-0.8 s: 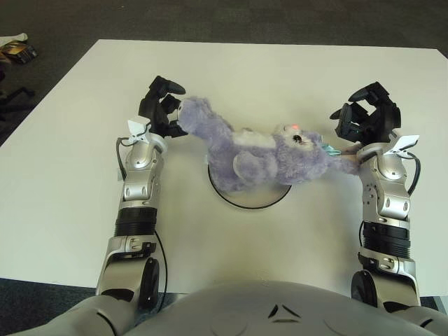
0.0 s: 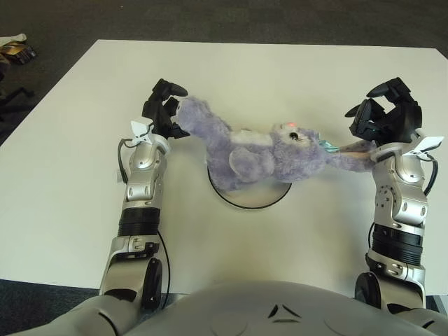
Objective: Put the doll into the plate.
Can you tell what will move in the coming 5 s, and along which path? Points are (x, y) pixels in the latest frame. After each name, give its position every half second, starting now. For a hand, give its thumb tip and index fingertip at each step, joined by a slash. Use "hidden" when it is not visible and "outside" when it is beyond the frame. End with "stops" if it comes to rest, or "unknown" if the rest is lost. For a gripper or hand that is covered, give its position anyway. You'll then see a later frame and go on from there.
right robot hand: (365, 100)/(367, 95) (373, 99)/(374, 96) (386, 98)/(388, 96) (397, 104)/(398, 102) (396, 109)/(398, 107) (387, 114)/(390, 112) (374, 117)/(376, 116) (364, 118)/(366, 115) (359, 116)/(361, 113) (351, 115)/(353, 112) (343, 115)/(344, 111)

